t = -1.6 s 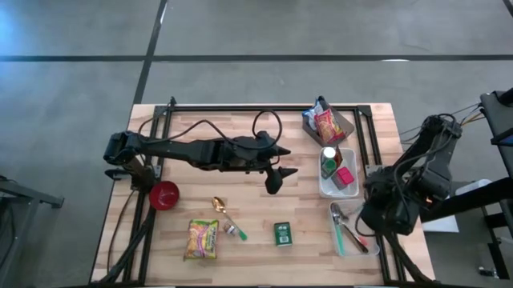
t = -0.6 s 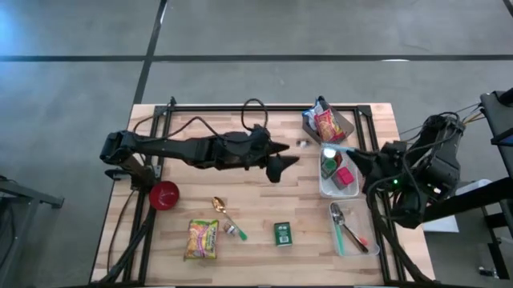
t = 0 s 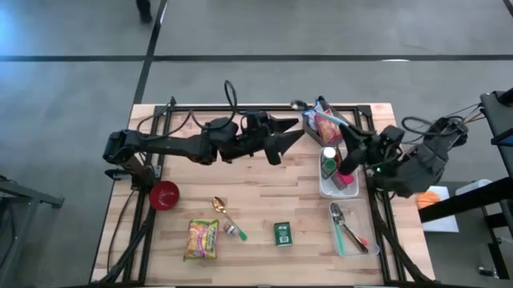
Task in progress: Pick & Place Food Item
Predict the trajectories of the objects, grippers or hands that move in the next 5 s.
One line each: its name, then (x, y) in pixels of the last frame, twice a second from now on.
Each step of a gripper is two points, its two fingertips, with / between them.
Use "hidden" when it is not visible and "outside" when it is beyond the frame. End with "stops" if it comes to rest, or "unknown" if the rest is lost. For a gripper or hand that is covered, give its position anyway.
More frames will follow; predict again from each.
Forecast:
spoon with light blue handle: (321, 114) (307, 113) (293, 112) (282, 110) (275, 126) (272, 141) (275, 151) (278, 154) (279, 156) (289, 163) (314, 177)
robot's left gripper: (299, 121)/(304, 132) (294, 108)/(293, 121) (283, 97)/(281, 112) (277, 108)/(277, 109) (278, 119)/(278, 119) (266, 139)/(266, 140) (278, 148)/(277, 148) (280, 153)/(280, 154) (280, 154)/(280, 154) (281, 150)/(280, 156) (276, 154)/(276, 165)
robot's right gripper: (341, 126)/(342, 125) (333, 107)/(334, 106) (304, 114)/(305, 112) (303, 116)/(303, 115) (298, 126)/(301, 117) (297, 142)/(301, 129) (290, 155)/(290, 144) (277, 167)/(279, 156) (278, 163)/(278, 162) (280, 160)/(281, 159) (299, 145)/(299, 144)

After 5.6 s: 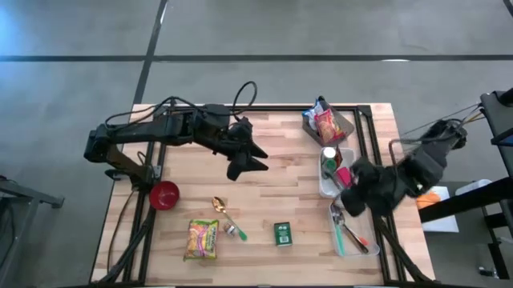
spoon with light blue handle: (344, 194) (347, 211) (350, 228) (351, 232) stops
robot's left gripper: (267, 157)/(268, 168) (266, 147)/(266, 158) (263, 139)/(261, 149) (257, 141)/(256, 149) (257, 141)/(257, 149) (241, 156)/(245, 164) (203, 177)/(213, 184) (206, 204)/(212, 214) (212, 217)/(214, 228) (212, 217)/(216, 227) (214, 221)/(218, 231)
robot's right gripper: (342, 193)/(343, 192) (354, 220)/(354, 219) (355, 229)/(355, 229) (351, 228)/(351, 227) (348, 231)/(351, 228) (347, 245)/(355, 235) (345, 237)/(355, 226) (325, 214)/(336, 203) (315, 207)/(326, 195) stops

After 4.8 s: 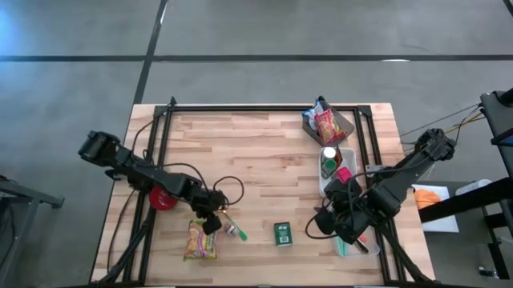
yellow snack packet: (202, 239) (202, 239) (205, 237) (223, 231) (236, 205) (247, 183) (252, 170) (251, 168) (252, 166) (255, 163) (272, 147)
robot's left gripper: (214, 220)/(218, 229) (214, 225)/(216, 231) (216, 230)/(216, 230) (228, 230)/(228, 230) (233, 212)/(233, 212) (249, 160)/(249, 160) (255, 154)/(255, 154) (255, 156)/(255, 156) (255, 157)/(255, 157) (255, 154)/(256, 160) (238, 136)/(243, 144)
robot's right gripper: (315, 208)/(325, 196) (315, 208)/(325, 196) (314, 209)/(325, 196) (293, 212)/(299, 197) (261, 192)/(262, 177) (259, 169)/(264, 155) (250, 161)/(260, 146) (243, 161)/(248, 152) (246, 157)/(247, 157) (247, 158)/(247, 158) (261, 137)/(261, 136)

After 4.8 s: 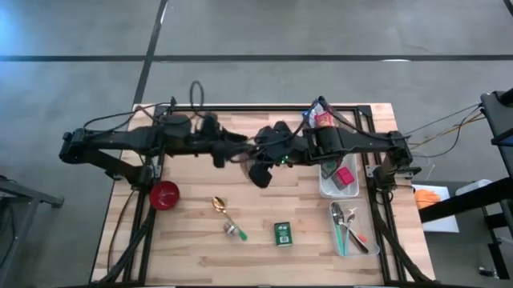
yellow snack packet: (256, 161) (294, 126) (320, 118) (337, 127) stops
robot's left gripper: (248, 140)/(251, 148) (227, 134)/(232, 143) (219, 138)/(226, 148) (212, 135)/(218, 145) (211, 136)/(218, 146) (211, 136)/(218, 146) (210, 137)/(217, 147) (209, 138)/(216, 148) (208, 147)/(215, 157) (213, 186)/(212, 202) (229, 208)/(222, 224)
robot's right gripper: (249, 152)/(249, 152) (285, 112)/(285, 112) (316, 103)/(317, 103) (339, 116)/(339, 116) (336, 119)/(336, 119) (329, 124)/(330, 123) (331, 127)/(331, 127) (327, 129)/(328, 129) (327, 131)/(336, 125) (321, 134)/(332, 127) (316, 155)/(326, 146)

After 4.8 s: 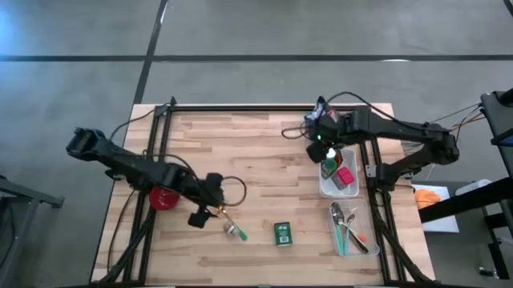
small spice jar with silver lid: (231, 230) (231, 230) (231, 230) (231, 229) (233, 225) (245, 202) (256, 194) (265, 191) (265, 192) (265, 192) (273, 188)
robot's left gripper: (223, 200)/(217, 217) (232, 217)/(223, 232) (233, 220)/(223, 235) (230, 224)/(224, 232) (231, 224)/(228, 233) (246, 207)/(243, 211) (259, 198)/(255, 201) (264, 197)/(260, 200) (264, 196)/(259, 200) stops
robot's right gripper: (318, 145)/(329, 137) (316, 167)/(326, 157) (320, 173)/(330, 164) (320, 174)/(330, 164) (318, 175)/(327, 165) (293, 194)/(292, 176) (278, 197)/(275, 178) (272, 203)/(268, 185) (267, 202)/(263, 184) (266, 199)/(264, 187) (267, 198)/(264, 186)

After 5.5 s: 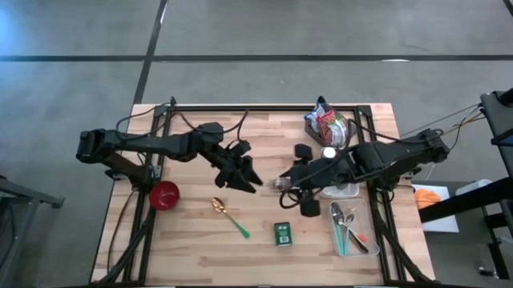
small spice jar with silver lid: (280, 184) (289, 197) (298, 210) (295, 205) (291, 199) (287, 194) (283, 190) stops
robot's left gripper: (262, 186)/(255, 194) (247, 182)/(239, 192) (243, 183)/(236, 194) (246, 172)/(250, 184) (246, 177)/(252, 190) (258, 174)/(267, 189) (275, 178)/(282, 196) (278, 182)/(285, 199) (280, 183)/(285, 197) (280, 188)/(283, 197) (280, 186)/(286, 202)
robot's right gripper: (279, 190)/(278, 179) (313, 173)/(314, 170) (310, 172)/(311, 170) (305, 183)/(307, 172) (302, 203)/(298, 188) (300, 201)/(297, 187) (303, 195)/(304, 180) stops

